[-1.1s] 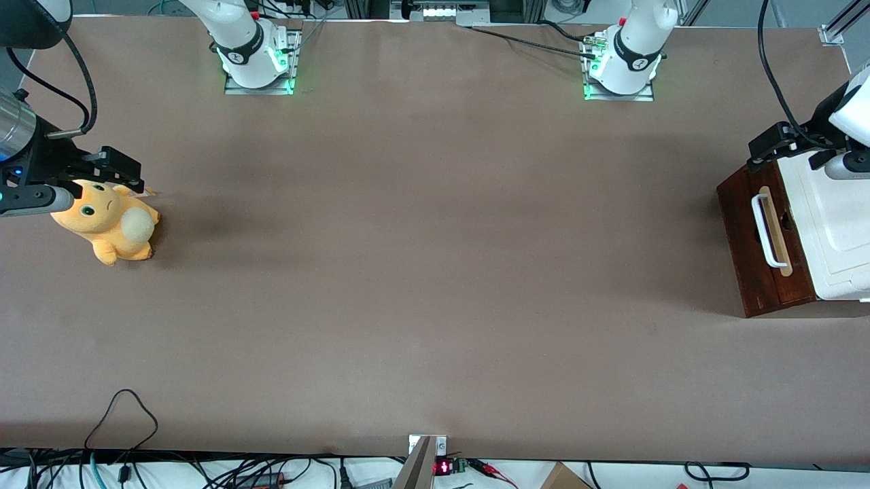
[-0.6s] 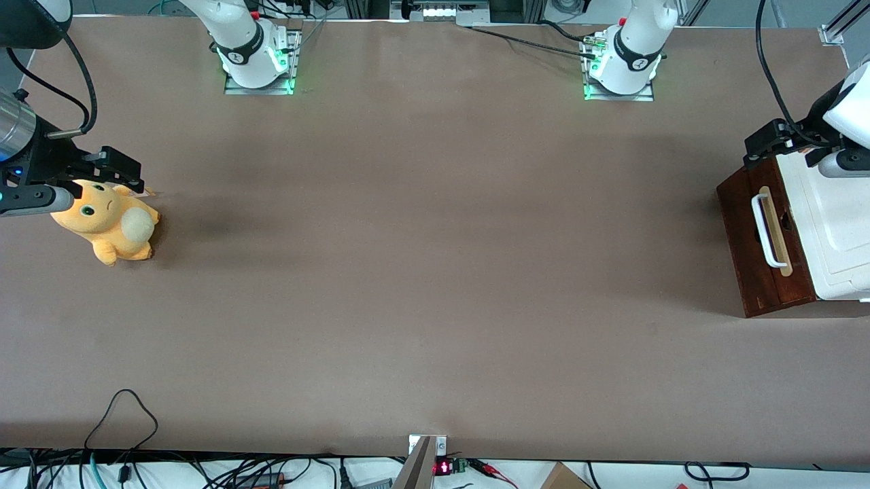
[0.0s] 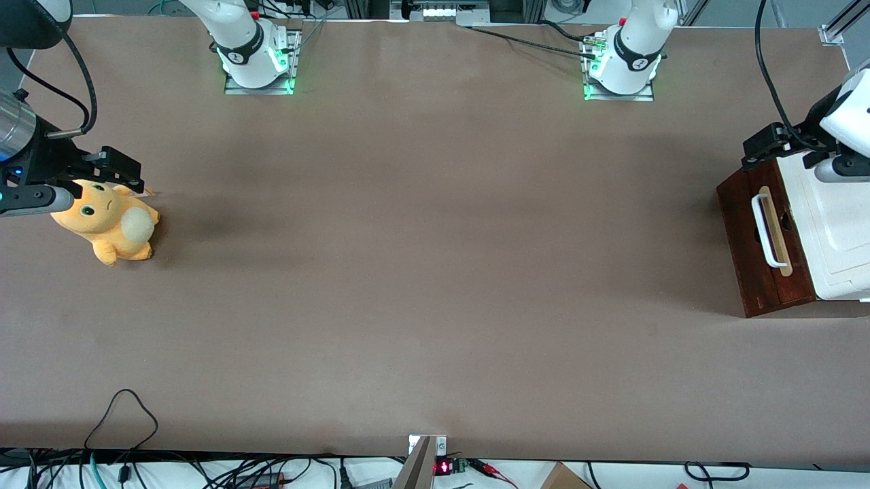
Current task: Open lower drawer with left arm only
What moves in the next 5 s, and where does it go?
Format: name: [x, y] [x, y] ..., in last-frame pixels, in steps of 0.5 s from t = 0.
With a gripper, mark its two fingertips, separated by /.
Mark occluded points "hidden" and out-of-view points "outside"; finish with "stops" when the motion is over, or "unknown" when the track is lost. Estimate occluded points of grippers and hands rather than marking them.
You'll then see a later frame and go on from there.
gripper: [746, 166]/[803, 164] [749, 167]/[811, 167] [746, 188]/[812, 175] [727, 215]/[775, 196] [727, 228]/[762, 212] [723, 233]/[751, 221] [742, 233]/[767, 221] [765, 232]/[783, 222] [767, 231]/[781, 224] stops

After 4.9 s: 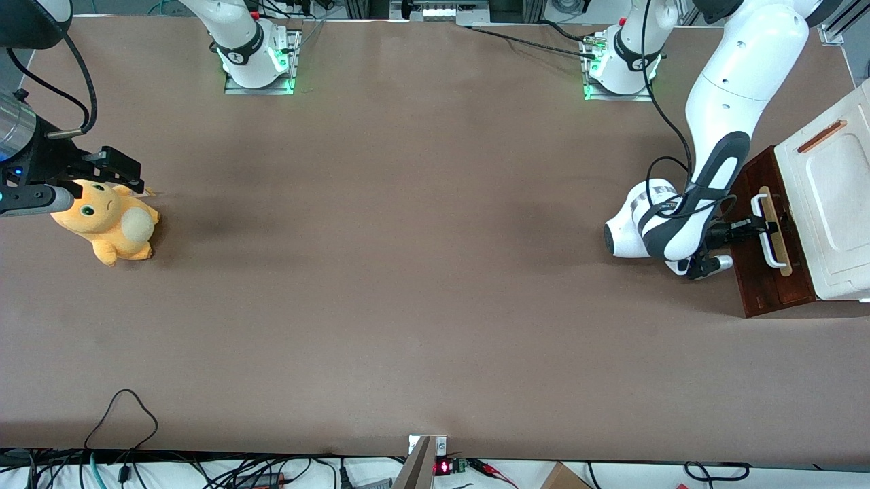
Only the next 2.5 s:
dark wooden drawer with white handle: [802, 230] [799, 230] [782, 231] [757, 231] stops
gripper: [774, 230]/[779, 227] [774, 230]/[779, 227] [759, 232]/[765, 229] [720, 234]/[725, 231] [715, 238]/[730, 231] [674, 245]/[712, 229]

